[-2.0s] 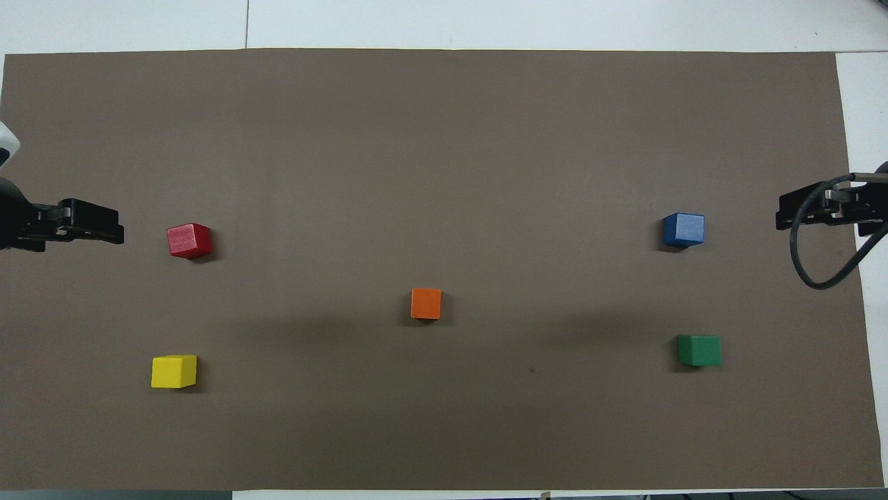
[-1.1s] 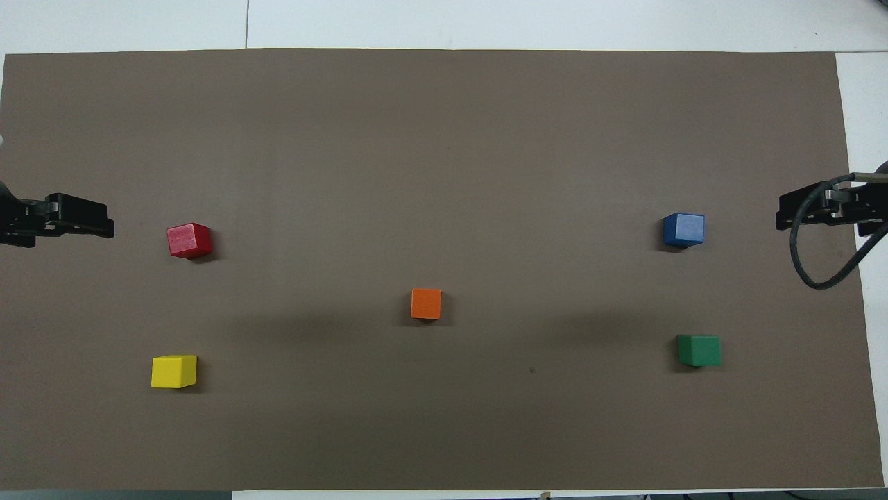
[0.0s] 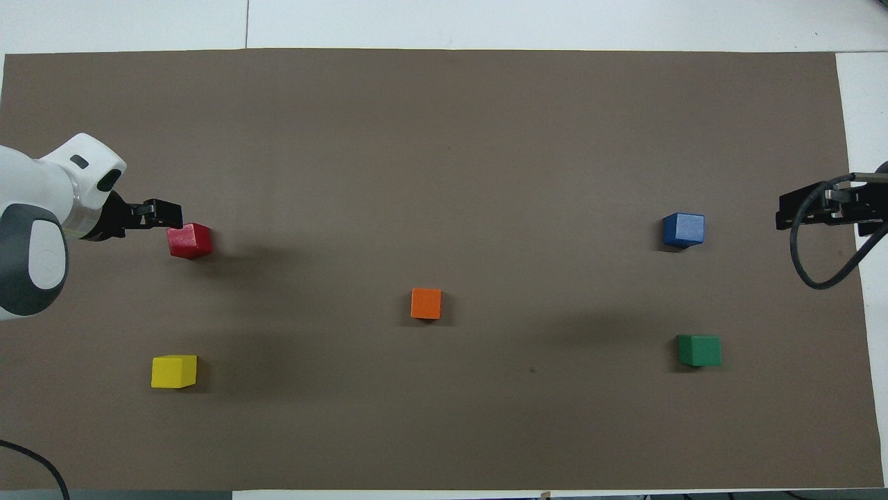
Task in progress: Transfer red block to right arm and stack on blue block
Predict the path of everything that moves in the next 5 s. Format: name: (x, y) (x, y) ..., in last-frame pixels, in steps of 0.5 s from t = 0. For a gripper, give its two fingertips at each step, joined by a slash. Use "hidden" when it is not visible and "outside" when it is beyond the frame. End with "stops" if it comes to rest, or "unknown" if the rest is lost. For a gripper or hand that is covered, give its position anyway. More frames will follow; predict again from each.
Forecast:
red block: (190, 240) (190, 240) (190, 240) (190, 241) (180, 235) (238, 233) (292, 241) (335, 247) (374, 242) (419, 251) (429, 252)
robot's left gripper: (175, 219)/(121, 227) (193, 225)/(142, 235) (207, 230)/(159, 241) (212, 235)/(172, 244) (189, 224)/(161, 239) (248, 210)/(236, 243) (299, 218)/(295, 257) (338, 227)/(335, 267) (379, 220)/(383, 262) (424, 227)/(429, 270) (435, 229)/(440, 271)
robot's right gripper: (861, 227)/(783, 221) (862, 228)/(785, 221) (852, 217)/(777, 212) (719, 188)/(681, 186) (623, 179)/(631, 166) (570, 204)/(623, 195) (532, 230)/(596, 223) (493, 238)/(546, 233) (459, 235)/(504, 227) (434, 228)/(471, 218) (410, 228)/(441, 220)

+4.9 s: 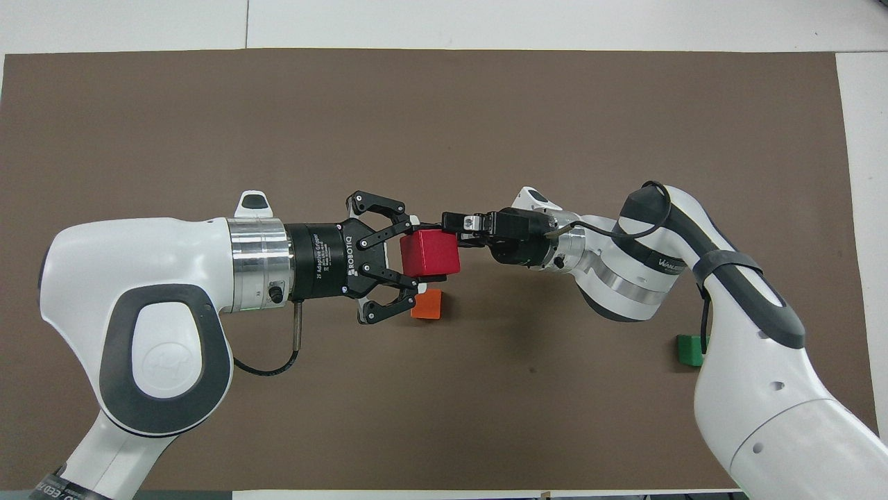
red block: (430, 253) (424, 248) (420, 227) (418, 214) (418, 210) (416, 211) (416, 209) (423, 187) (432, 165) (463, 164) (564, 183)
robot's left gripper: (436, 228)/(441, 271) (430, 226)/(435, 266) (425, 204)/(432, 244) (422, 189)/(431, 228) (423, 187)/(432, 226) (424, 184)/(434, 235) (396, 178)/(408, 247) (294, 190)/(297, 258) (235, 227)/(216, 286) (176, 240)/(140, 290) (150, 252)/(95, 286)
robot's right gripper: (411, 228)/(443, 220) (411, 225)/(441, 218) (411, 220)/(440, 212) (410, 214)/(428, 209) (411, 212)/(427, 207) (411, 208)/(423, 205) (413, 204)/(424, 201) (420, 190)/(427, 186) (432, 165)/(434, 158) (474, 164)/(467, 155) (574, 180)/(554, 171)

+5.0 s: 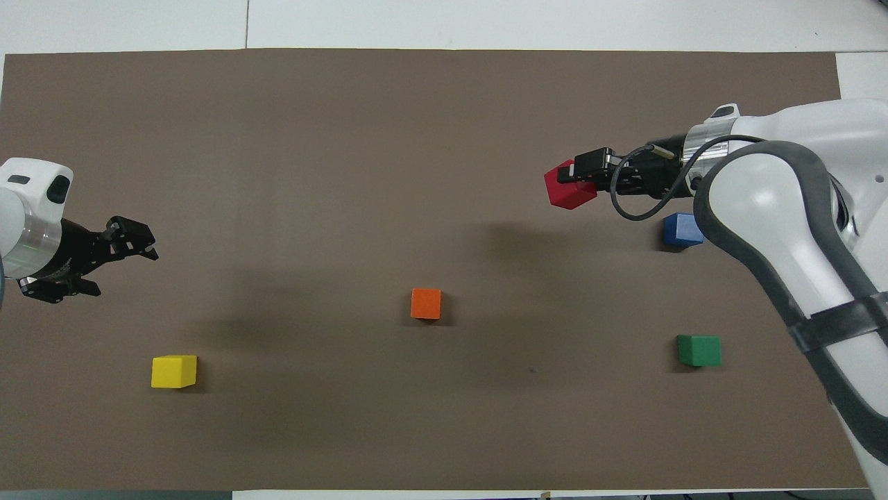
red block: (570, 185) (695, 208) (715, 191) (698, 200) (690, 214) (696, 221) stops
robot's left gripper: (149, 252)/(94, 285) (132, 238)/(67, 251) (123, 238)/(56, 237) (155, 253)/(91, 247) (151, 251)/(86, 246) (151, 249)/(85, 243) (152, 245)/(87, 240) (152, 239)/(87, 234) (145, 238)/(79, 233) (137, 237)/(69, 233) (137, 237)/(69, 233)
robot's right gripper: (580, 183)/(559, 175) (715, 201)/(683, 199) (743, 181)/(708, 180) (715, 190)/(684, 186) (707, 207)/(677, 203) (713, 213)/(683, 208) (715, 216)/(685, 211) (714, 217)/(684, 212) (724, 224)/(675, 216) (737, 226)/(683, 217) (776, 209)/(713, 204)

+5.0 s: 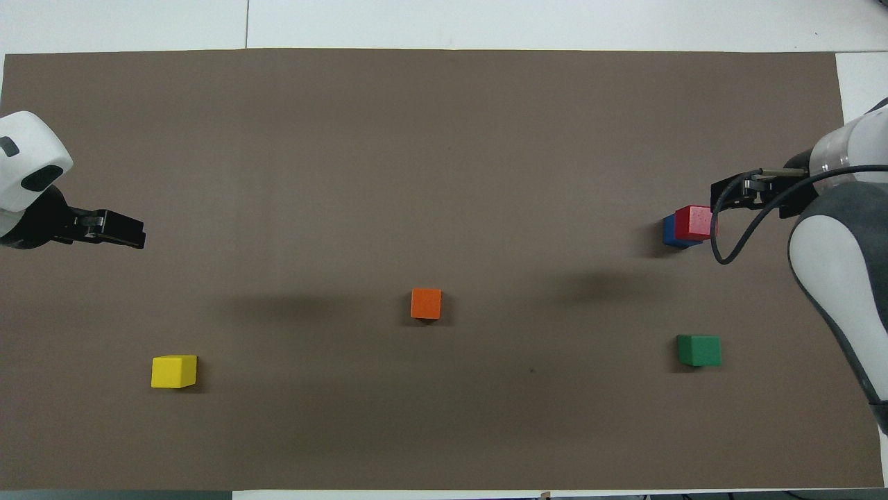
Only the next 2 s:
robot's right gripper: (779, 210)/(715, 204) (820, 230)/(748, 227) (829, 229)/(757, 225) (842, 226)/(769, 224) (845, 220)/(772, 219)

